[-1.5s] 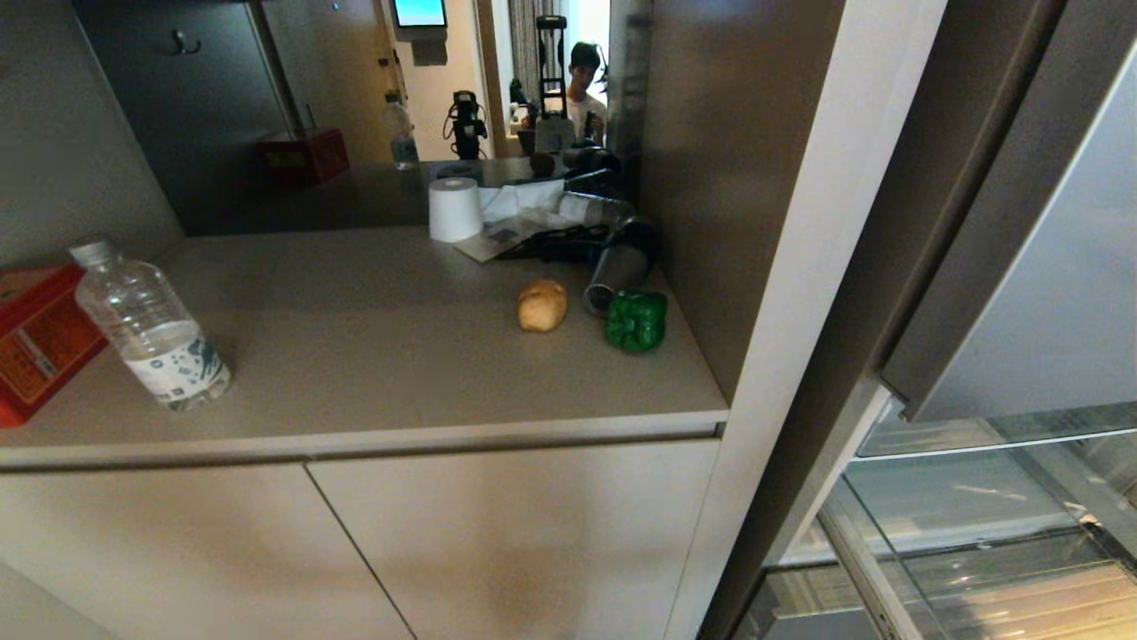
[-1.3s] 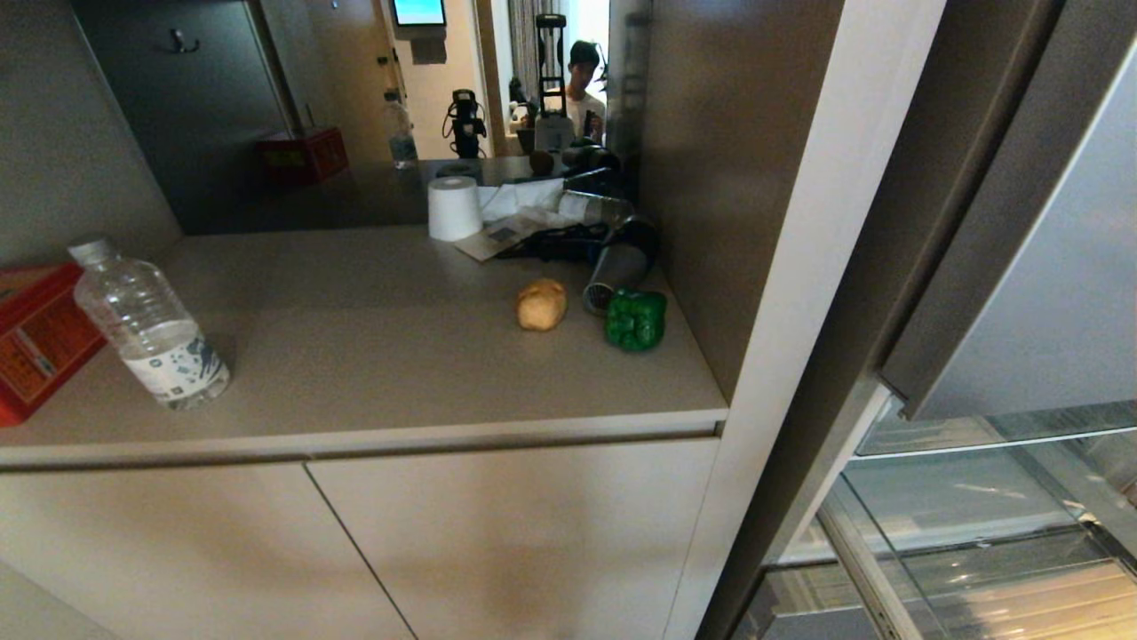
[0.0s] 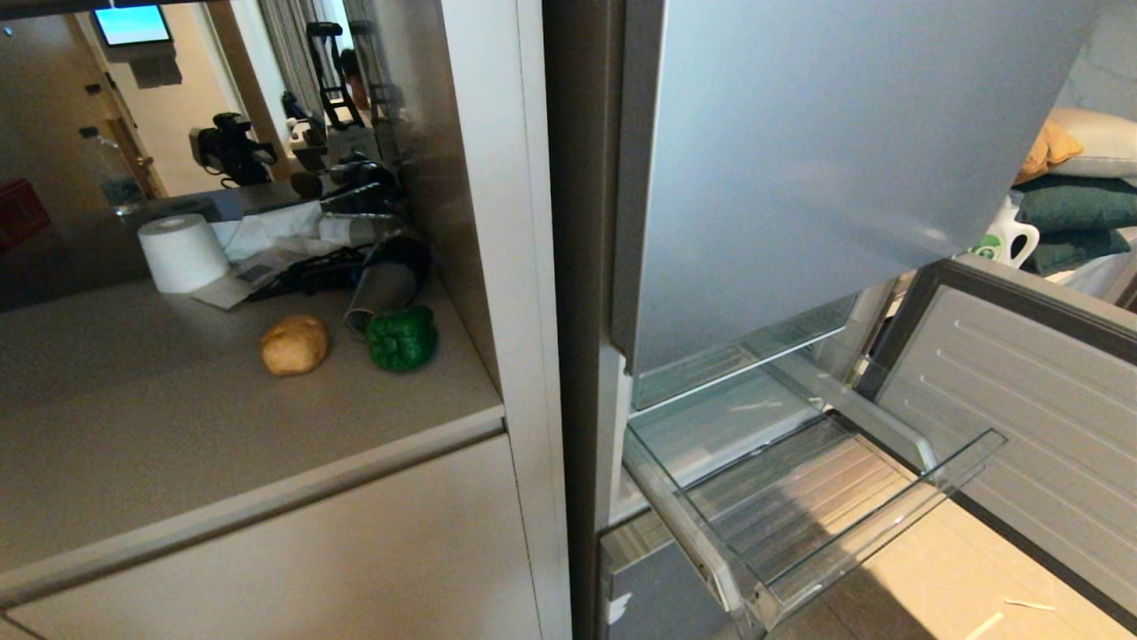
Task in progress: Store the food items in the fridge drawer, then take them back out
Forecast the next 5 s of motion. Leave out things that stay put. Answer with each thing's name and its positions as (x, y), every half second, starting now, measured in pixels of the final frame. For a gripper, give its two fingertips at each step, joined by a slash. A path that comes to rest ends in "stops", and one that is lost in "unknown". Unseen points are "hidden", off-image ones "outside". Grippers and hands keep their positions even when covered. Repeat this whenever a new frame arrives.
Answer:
clear plastic fridge drawer: (796, 480) (796, 480) (796, 480) (796, 480) (796, 480) (796, 480) (782, 462) (763, 440) (748, 428) (737, 418) (732, 415)
robot's right gripper: outside outside outside outside (1019, 568)/(1020, 570) (948, 529)/(949, 530) (903, 493)/(904, 494) (849, 444)/(850, 444) (816, 414)/(817, 415) (804, 395)/(805, 395) (788, 383)/(789, 384)

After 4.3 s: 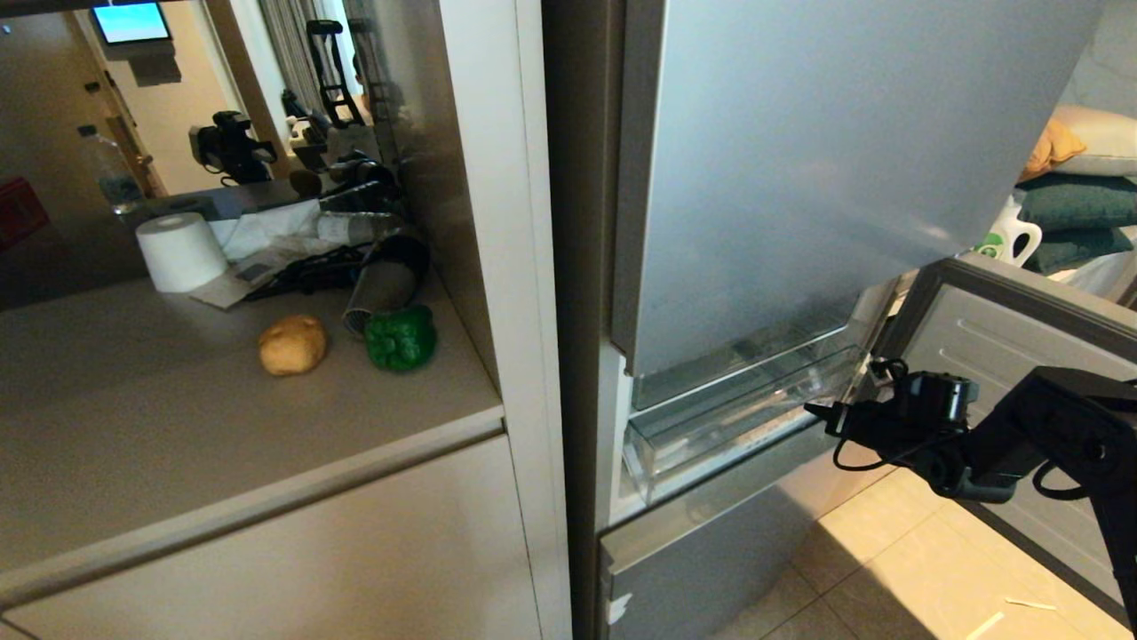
robot's right gripper: (810, 404)/(811, 404) (792, 386)/(793, 386) (795, 398)/(796, 398) (909, 400)/(910, 400) outside outside outside outside outside outside outside

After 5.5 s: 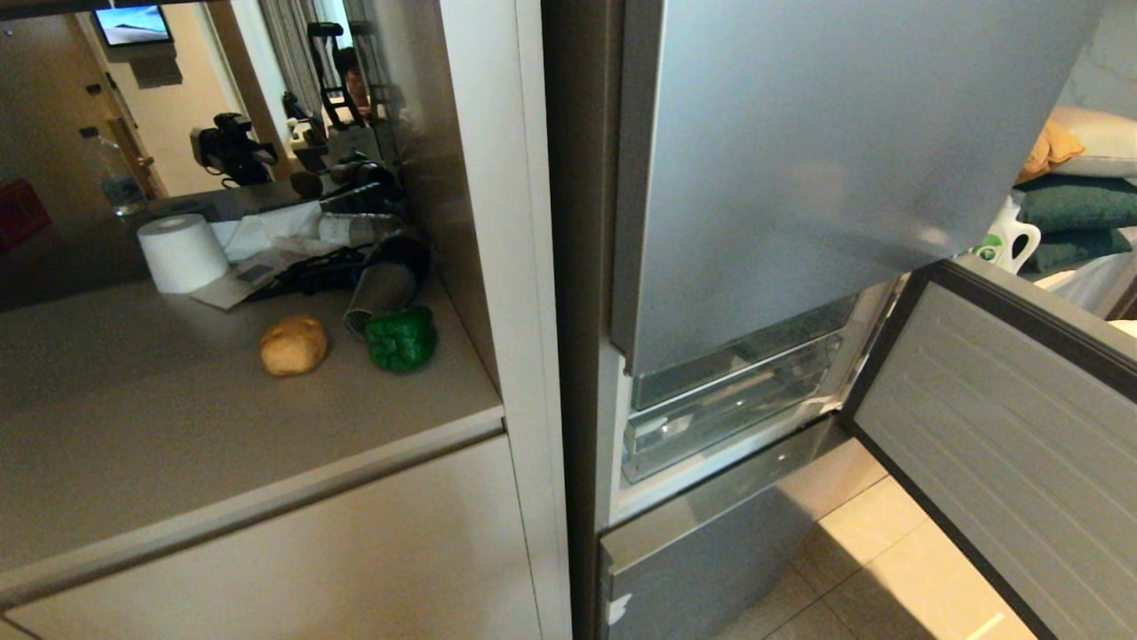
silver fridge door: (1013, 455) (1010, 459) (1008, 463) (1006, 466) (1006, 466) (1006, 465) (1007, 465) (1005, 467) (1003, 470) (1000, 473) (995, 477)

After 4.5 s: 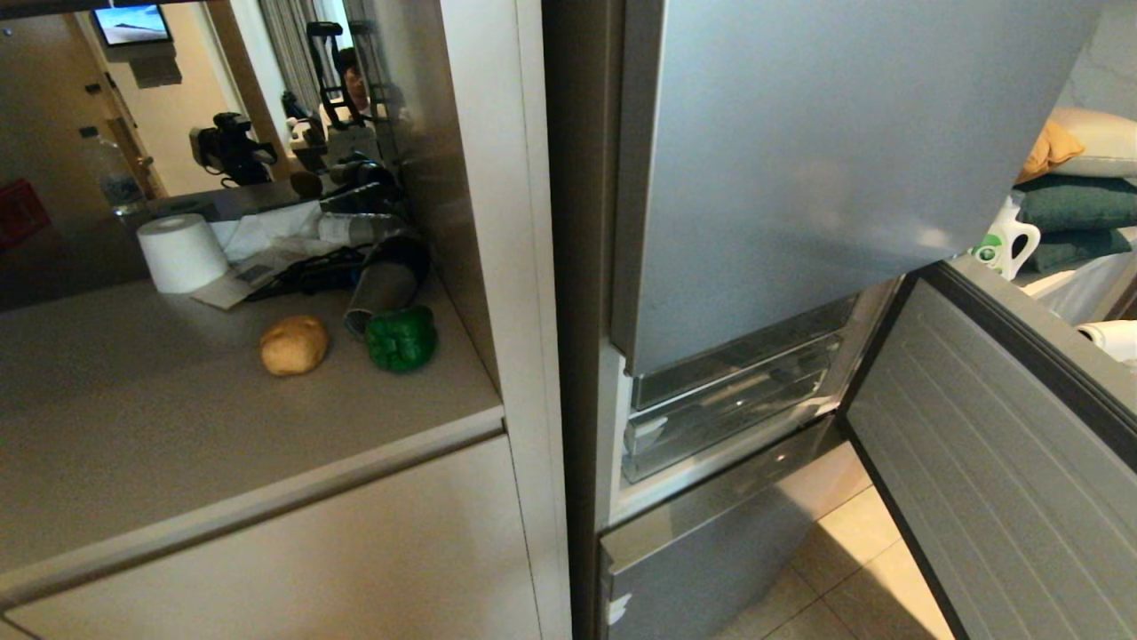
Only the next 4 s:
silver fridge door: (1000, 473) (995, 477) (989, 481) (969, 486) (930, 482) (871, 457) (789, 408) (777, 402) (775, 402)
robot's right gripper: outside outside outside outside (1061, 495)/(1061, 497) (902, 445)/(902, 446) (807, 417)/(808, 417) (873, 440)/(874, 441) (1113, 624)/(1115, 623)

